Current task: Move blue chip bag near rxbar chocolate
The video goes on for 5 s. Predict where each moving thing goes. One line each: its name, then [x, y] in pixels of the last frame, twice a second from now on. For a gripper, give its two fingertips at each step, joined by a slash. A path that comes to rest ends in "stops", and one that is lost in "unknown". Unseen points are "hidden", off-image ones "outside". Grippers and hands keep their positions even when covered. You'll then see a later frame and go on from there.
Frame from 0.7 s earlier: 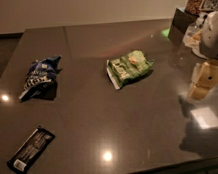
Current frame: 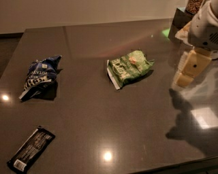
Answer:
blue chip bag: [41, 77] [41, 77] [41, 77] [41, 77] [41, 77] [40, 77] [38, 76] [36, 74] [35, 73] stops
robot gripper: [176, 88]/[177, 36] [147, 76]/[152, 29] [118, 65]/[127, 22] [94, 74]/[105, 31] [77, 77]/[85, 36] [65, 79]/[72, 40] [58, 82]/[63, 44] [54, 85]/[57, 48] [58, 87]/[55, 50] [62, 87]/[54, 51] [61, 84]/[52, 51]

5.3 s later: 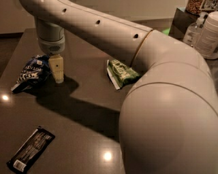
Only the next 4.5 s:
blue chip bag: [34, 73] [33, 73] [33, 74] [44, 75] [49, 80] [49, 86] [45, 96] [46, 102] [52, 109] [52, 109]
robot gripper: [60, 82]/[50, 51] [55, 77]/[50, 61] [53, 71]/[52, 68] [61, 68]/[60, 66] [66, 69]/[65, 66] [67, 74]/[65, 70] [63, 81]/[61, 78] [63, 87]/[59, 79] [64, 92]/[54, 74] [70, 100]/[51, 62]

